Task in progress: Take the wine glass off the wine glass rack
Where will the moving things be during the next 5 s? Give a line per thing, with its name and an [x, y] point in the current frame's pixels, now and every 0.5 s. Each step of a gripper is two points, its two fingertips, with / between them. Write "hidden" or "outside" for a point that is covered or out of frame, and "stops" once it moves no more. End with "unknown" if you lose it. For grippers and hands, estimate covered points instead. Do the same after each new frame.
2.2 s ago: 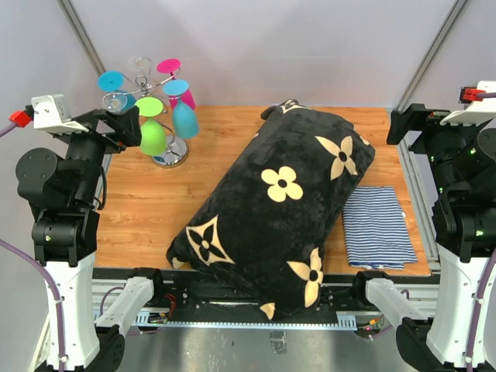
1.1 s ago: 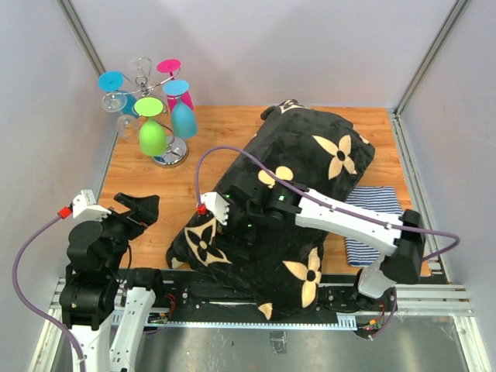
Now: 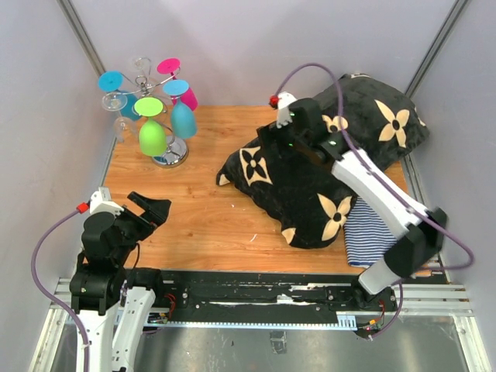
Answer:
black flower-patterned pillow: [324, 157] [324, 157] [322, 147] [325, 131] [332, 119] [331, 121] stops
robot's left gripper: [149, 215]/[168, 200] [148, 214]/[167, 198] [150, 213]/[169, 197] [152, 215]/[171, 200] [154, 213]/[174, 198] [142, 191]/[164, 176] [131, 147]/[156, 131] [136, 125]/[157, 106] [125, 111]/[143, 94] [126, 108]/[144, 95] [130, 107]/[143, 98]
robot's right gripper: [262, 152]/[287, 140] [302, 216]/[325, 200] [286, 217]/[309, 205] [254, 156]/[278, 152] [255, 137]/[279, 134] [263, 136]/[285, 131] [265, 154]/[285, 149] [279, 167]/[299, 162] [286, 176]/[306, 170] [289, 179]/[310, 173] [291, 180]/[312, 176]

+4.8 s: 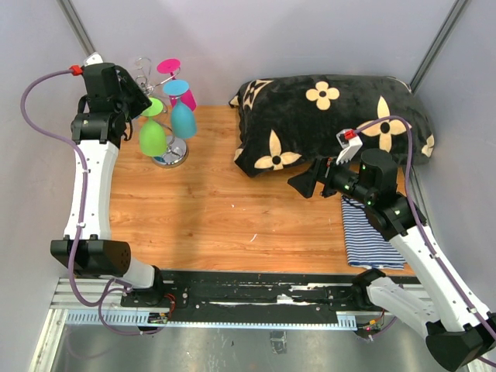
green wine glass: [152, 128] [152, 128] [146, 130] [140, 133] [140, 135] [142, 136] [136, 134] [130, 131] [129, 130] [128, 128] [130, 125]
robot's left gripper: [128, 108]/[144, 97] [133, 107]/[142, 100] [136, 107]/[142, 102] [137, 105]/[137, 104] [138, 110]/[138, 110] [137, 111]/[137, 111] [131, 106]/[131, 106] [125, 104]/[125, 104] [124, 103]/[124, 103] [123, 102]/[123, 102] [124, 97]/[124, 97]
robot's right gripper: [290, 180]/[311, 175] [291, 181]/[313, 176] [291, 182]/[312, 178] [291, 181]/[312, 178] [292, 179]/[314, 177] [294, 170]/[317, 169] [295, 170]/[319, 169] [295, 170]/[320, 169] [303, 169]/[328, 168] [303, 170]/[328, 169] [308, 170]/[334, 170]

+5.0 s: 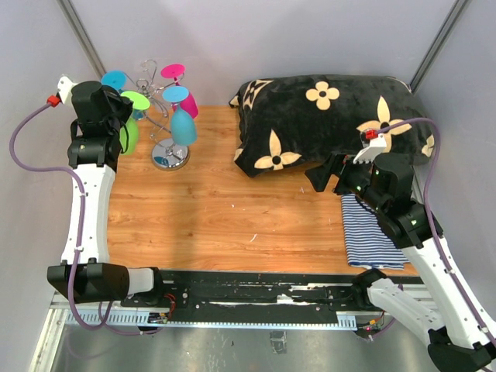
green wine glass: [129, 125] [143, 121] [146, 121] [150, 123] [167, 145] [185, 174] [201, 193] [235, 207] [240, 200] [245, 194] [250, 188]
robot's left gripper: [124, 98]/[124, 98] [139, 94]/[139, 94] [141, 95]/[141, 95] [145, 99]/[145, 99] [156, 122]/[156, 122] [178, 167]/[178, 167] [194, 186]/[194, 186] [233, 198]/[233, 198] [240, 189]/[240, 189] [237, 189]/[237, 189] [240, 194]/[244, 197]
robot's right gripper: [308, 170]/[334, 169] [314, 175]/[341, 174] [314, 176]/[340, 175] [313, 177]/[340, 176] [307, 176]/[333, 173] [293, 172]/[314, 167] [271, 177]/[283, 176] [245, 186]/[251, 181] [244, 203]/[246, 201] [243, 202]/[243, 202] [248, 197]/[249, 197]

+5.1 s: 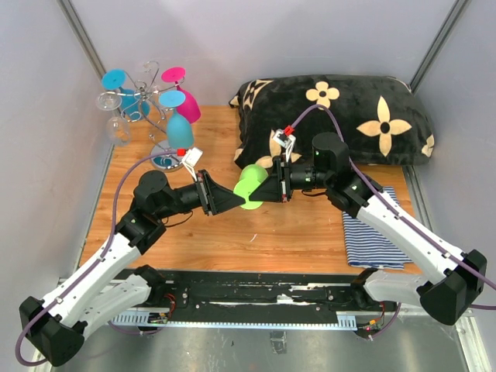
green wine glass: [251, 187] [242, 195] [245, 199] [246, 203] [246, 208] [251, 213] [257, 215] [268, 205] [287, 195] [269, 191] [267, 192]
robot's left gripper: [243, 198]/[244, 199] [239, 210]/[239, 210] [237, 231]/[237, 231] [232, 236]/[232, 237] [231, 246]/[231, 246] [232, 249]/[232, 249] [233, 249]/[233, 252] [230, 221]/[234, 252] [203, 189]/[224, 196] [196, 195]/[215, 194] [193, 193]/[214, 190]
robot's right gripper: [249, 197]/[250, 197] [253, 197]/[263, 186] [290, 168]/[311, 161] [286, 168]/[304, 159] [262, 179]/[271, 178] [254, 194]/[257, 192] [256, 197]/[256, 197] [265, 192]/[265, 192] [286, 193]/[287, 192] [259, 193]/[259, 192] [253, 194]/[254, 192]

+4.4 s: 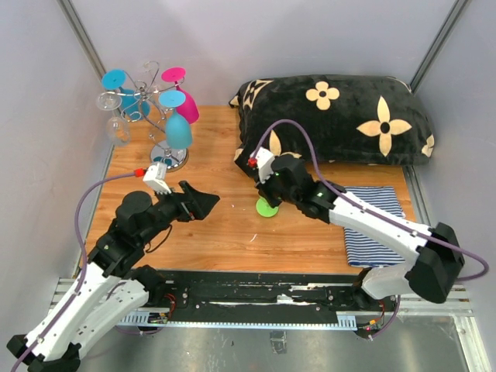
robot's left gripper: [198, 196]/[218, 195] [193, 193]/[214, 190] [197, 195]/[218, 190] [204, 190]/[224, 186] [191, 150]/[218, 145] [173, 114]/[200, 105] [154, 103]/[179, 91] [153, 104]/[176, 93] [154, 106]/[172, 96] [158, 105]/[170, 99] [161, 104]/[170, 98]
robot's right gripper: [261, 191]/[262, 190] [254, 193]/[255, 192] [251, 200]/[260, 187] [255, 186]/[272, 166] [284, 177]/[313, 161] [284, 180]/[312, 164] [282, 184]/[310, 169] [292, 183]/[322, 169] [292, 186]/[321, 172] stops

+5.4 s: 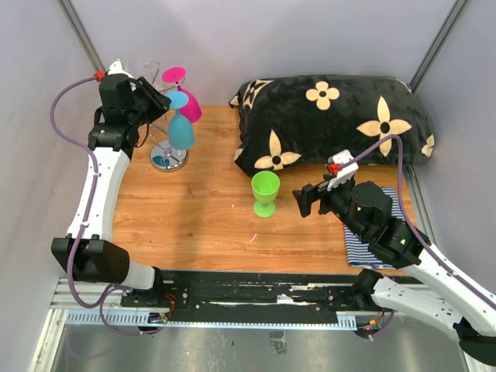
light blue wine glass: [180, 122] [174, 122] [169, 120] [168, 118] [169, 115] [166, 114] [161, 116] [156, 117] [156, 118] [158, 117] [158, 114]
robot's left gripper: [161, 104]/[168, 99] [164, 105]/[169, 101] [167, 105]/[168, 104] [167, 106]/[167, 106] [164, 104]/[164, 104] [161, 105]/[161, 105] [157, 106]/[157, 106] [150, 105]/[150, 105] [155, 103]/[155, 103] [162, 98]/[162, 98] [164, 96]/[164, 96]

